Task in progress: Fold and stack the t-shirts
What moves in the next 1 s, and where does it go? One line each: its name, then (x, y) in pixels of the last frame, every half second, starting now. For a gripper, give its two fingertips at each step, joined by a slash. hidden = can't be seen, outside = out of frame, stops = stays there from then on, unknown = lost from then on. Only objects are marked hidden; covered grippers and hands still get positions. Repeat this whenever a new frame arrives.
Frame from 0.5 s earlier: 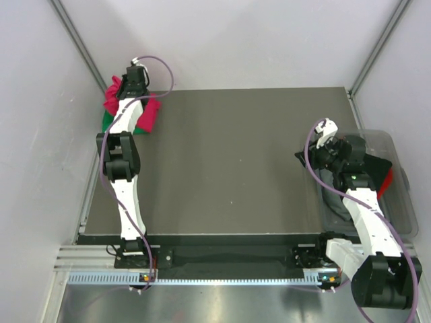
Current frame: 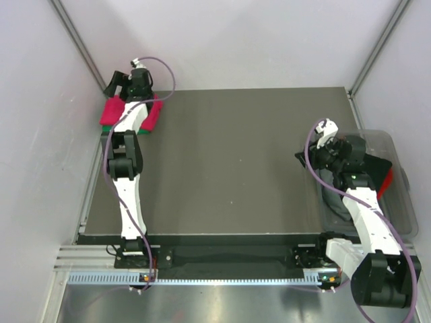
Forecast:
robot's left gripper: (106, 92)/(124, 97) (155, 115)/(177, 121) (156, 156)/(176, 160)
robot's right gripper: (296, 153)/(304, 150) (288, 157)/(307, 149) (279, 159)/(298, 152)

